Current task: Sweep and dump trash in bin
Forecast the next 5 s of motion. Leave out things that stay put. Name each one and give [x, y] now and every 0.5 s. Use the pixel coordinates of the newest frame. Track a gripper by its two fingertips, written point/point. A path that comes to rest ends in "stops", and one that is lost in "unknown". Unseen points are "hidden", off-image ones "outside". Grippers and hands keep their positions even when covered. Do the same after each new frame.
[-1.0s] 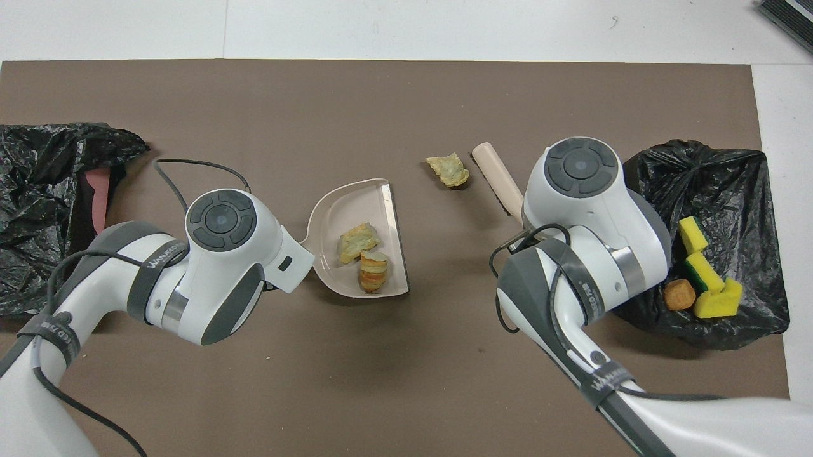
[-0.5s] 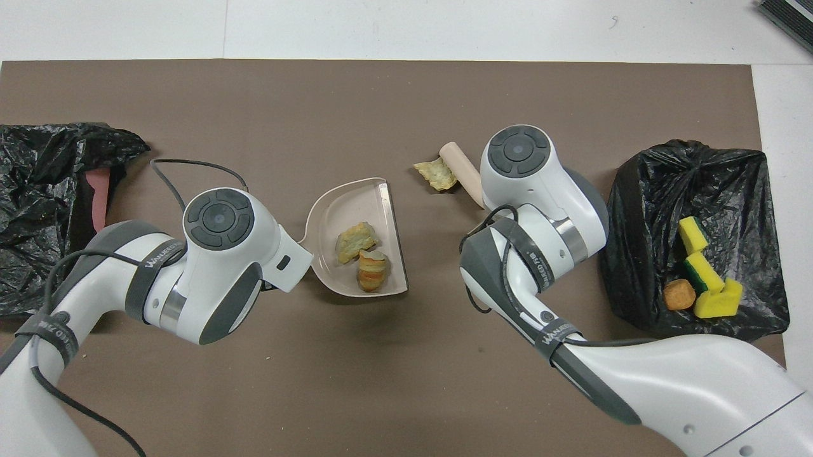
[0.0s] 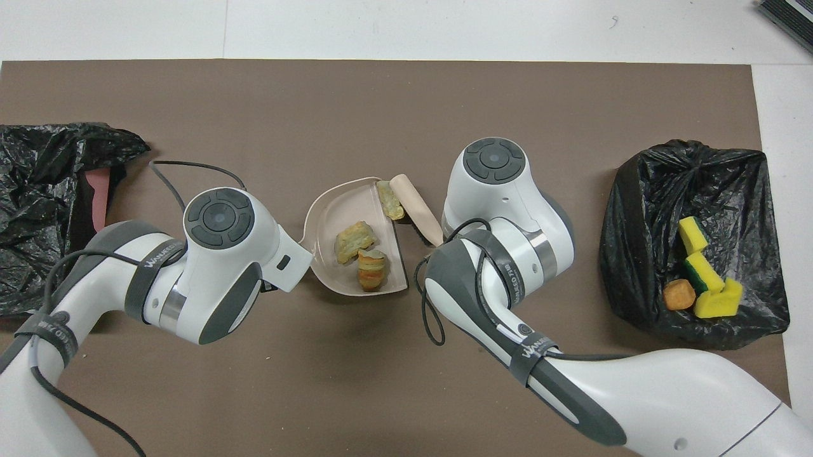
beige dustpan: [347, 239] [331, 240] [293, 236] [215, 232] [78, 224] [5, 218] hidden hidden hidden hidden [15, 206]
beige hand brush: [440, 241] [420, 255] [443, 279] [419, 326] [401, 372] [394, 385] stops
yellowish dumpling-like food scrap: [387, 199] [353, 211] [322, 205] [247, 198] [97, 188] [6, 187] hidden [8, 198] [0, 196] [1, 194] hidden
flat yellowish food scrap: [354, 240] [332, 246] [296, 242] [220, 237] [72, 232] [0, 222] hidden hidden [14, 265] stops
small orange striped pastry: [371, 269] [354, 272] [318, 269] [242, 267] [100, 265] [9, 264] hidden [1, 260] [0, 231] [0, 231] hidden
robot's left gripper: [272, 264]/[269, 249] [257, 260]/[256, 245] [214, 249]/[213, 233] [102, 249]/[103, 232] outside outside outside outside outside outside outside
robot's right gripper: [442, 279]/[431, 285] [439, 283]/[426, 289] [471, 316]/[455, 318] [405, 383]/[391, 385] [407, 422]/[393, 424] [405, 421]/[392, 422] [411, 417]/[377, 418] [429, 351]/[378, 351] [463, 281]/[409, 277] [535, 232]/[479, 230] [644, 198]/[581, 195]

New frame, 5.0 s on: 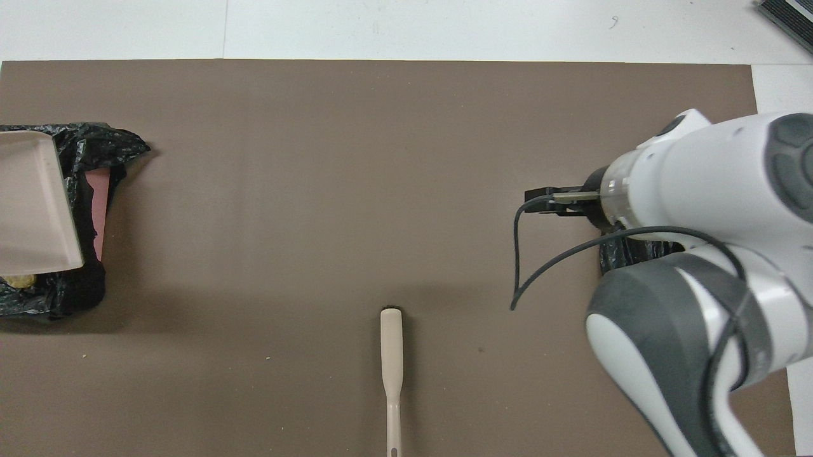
beige dustpan: [15, 206] [202, 181] [287, 161] [323, 155] [357, 157] [379, 164] stops
robot's left gripper: outside [167, 236]/[153, 225] [281, 229]/[266, 224] [339, 222]/[323, 222] [377, 223]/[362, 224] [390, 223]/[369, 224] [391, 208]/[344, 210] [294, 188]/[238, 188] [138, 197]/[67, 192] [56, 227]/outside [52, 220]/outside
robot's right gripper: [648, 198]/[585, 194] [720, 217]/[651, 214] [799, 246]/[723, 244] [803, 246]/[728, 243] outside/[742, 232] stops

